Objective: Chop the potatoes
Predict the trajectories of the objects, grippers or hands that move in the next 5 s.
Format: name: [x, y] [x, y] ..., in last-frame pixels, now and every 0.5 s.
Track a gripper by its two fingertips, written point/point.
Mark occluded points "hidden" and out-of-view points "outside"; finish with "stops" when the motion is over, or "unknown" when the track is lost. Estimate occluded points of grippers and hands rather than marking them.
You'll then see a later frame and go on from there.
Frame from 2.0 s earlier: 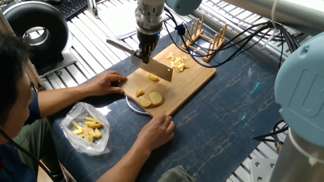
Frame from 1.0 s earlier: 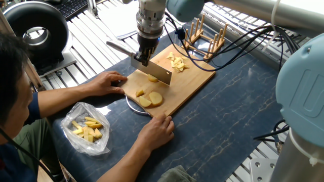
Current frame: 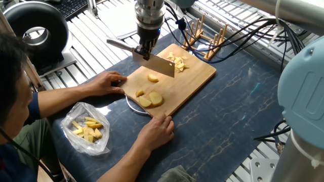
gripper: [146, 59]/[146, 59] [144, 61]/[144, 61] [144, 63]/[144, 63] [144, 64]/[144, 64] [144, 64]/[144, 64] [144, 65]/[144, 65] [144, 66]/[144, 66] [145, 65]/[145, 65] [145, 61]/[146, 61] stops

